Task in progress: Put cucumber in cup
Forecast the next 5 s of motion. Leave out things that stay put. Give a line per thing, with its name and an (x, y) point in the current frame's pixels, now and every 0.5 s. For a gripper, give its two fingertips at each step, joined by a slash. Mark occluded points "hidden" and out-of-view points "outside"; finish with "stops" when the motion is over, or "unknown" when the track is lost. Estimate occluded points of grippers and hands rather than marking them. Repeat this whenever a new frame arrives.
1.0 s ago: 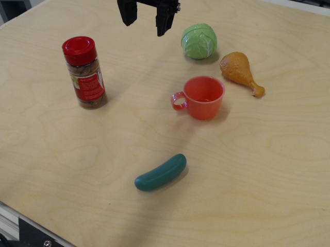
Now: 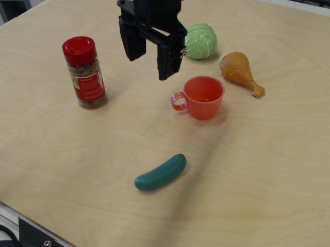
green toy cucumber: (161, 173) (161, 173) (161, 173) (160, 172) (159, 169) (158, 148) (161, 88) (182, 70) (200, 68) (207, 63) (209, 65)
black robot gripper: (134, 59)/(164, 79) (145, 111)/(170, 137) (141, 146)/(162, 178) (147, 161)/(164, 188) (151, 170)/(162, 186) (148, 150)/(161, 166) (153, 90)/(167, 103) (174, 73)/(187, 85) (192, 73)/(205, 84) (199, 69)/(212, 79) (202, 70)/(214, 81)

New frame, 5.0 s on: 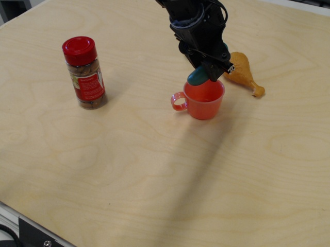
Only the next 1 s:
green toy cucumber: (209, 65) (207, 86) (207, 90)
black robot gripper: (202, 70)/(214, 81) (190, 69)/(214, 86) (171, 57)/(200, 77)

